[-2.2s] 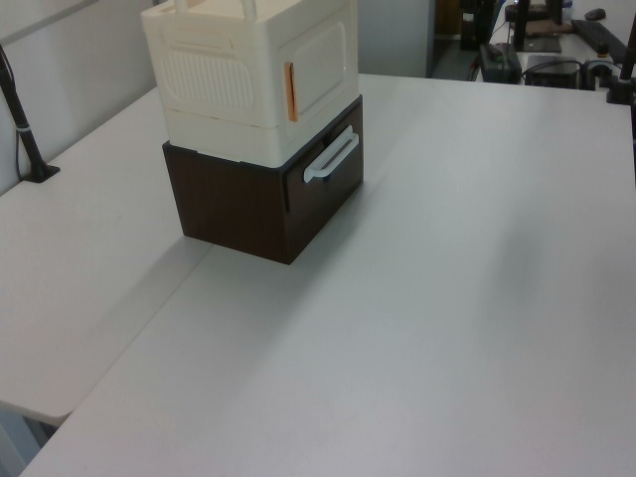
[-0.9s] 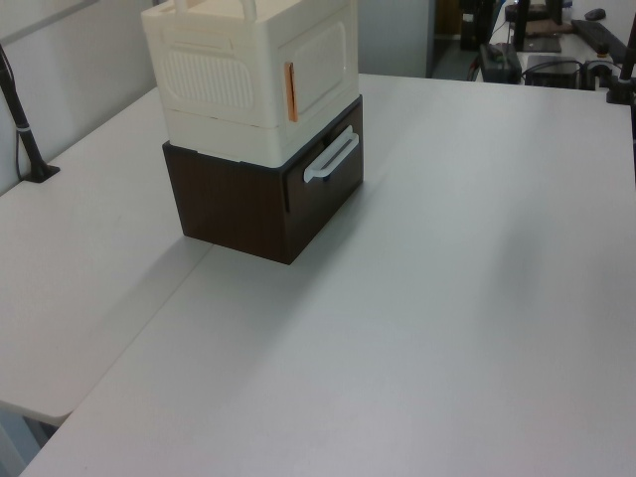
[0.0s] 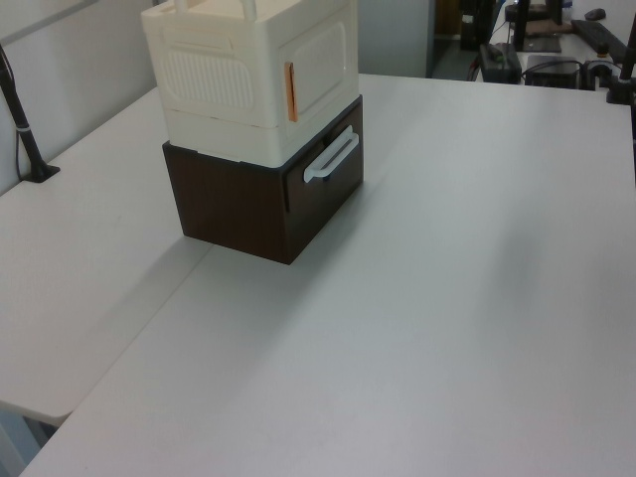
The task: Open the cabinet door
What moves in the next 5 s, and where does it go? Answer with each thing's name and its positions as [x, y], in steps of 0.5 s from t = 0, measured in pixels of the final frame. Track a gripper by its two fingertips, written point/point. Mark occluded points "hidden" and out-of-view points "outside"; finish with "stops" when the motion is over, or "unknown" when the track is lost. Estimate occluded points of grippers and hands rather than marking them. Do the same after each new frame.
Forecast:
gripper: [483, 30]/[467, 40] [483, 30]/[467, 40] [483, 30]/[467, 40] [483, 30]/[467, 41] [477, 37]/[463, 48] [469, 47]/[455, 59] [444, 56]/[430, 70] [414, 60]/[401, 74] [393, 69]/[381, 84] [385, 72]/[371, 87] [364, 83]/[349, 99]

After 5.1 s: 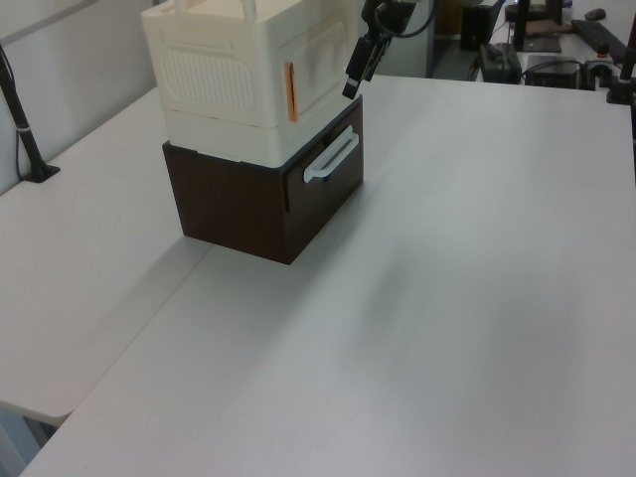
cream cabinet door with orange handle: [316, 68] [316, 68] [316, 68] [316, 68] [316, 68] [316, 68] [316, 68] [317, 68] [323, 69] [350, 70] [379, 67]
gripper: [363, 84]/[347, 100] [353, 93]/[334, 110] [333, 96]/[310, 111] [322, 85]/[294, 99] [314, 87]/[285, 99] [307, 83]/[285, 91] [293, 89]/[286, 91] [292, 88]/[287, 90] [305, 90]/[300, 92] [361, 92]/[356, 96] [444, 67]/[423, 86]

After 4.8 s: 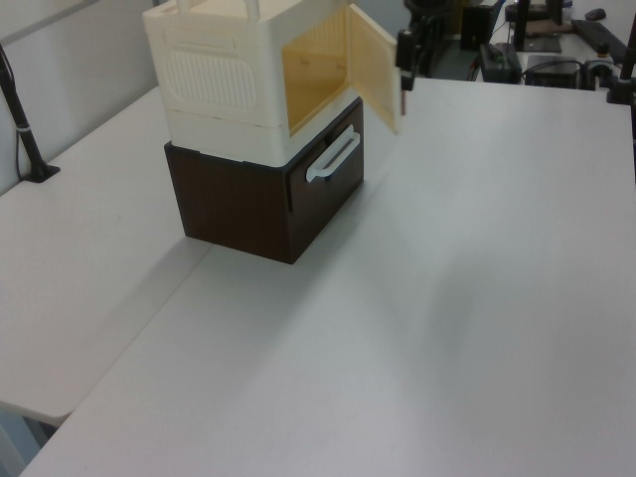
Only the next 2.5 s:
gripper: [421, 78]/[406, 92] [472, 56]/[453, 76] [492, 39]/[476, 58] [496, 33]/[480, 52] [496, 22]/[477, 39] [499, 19]/[479, 36]

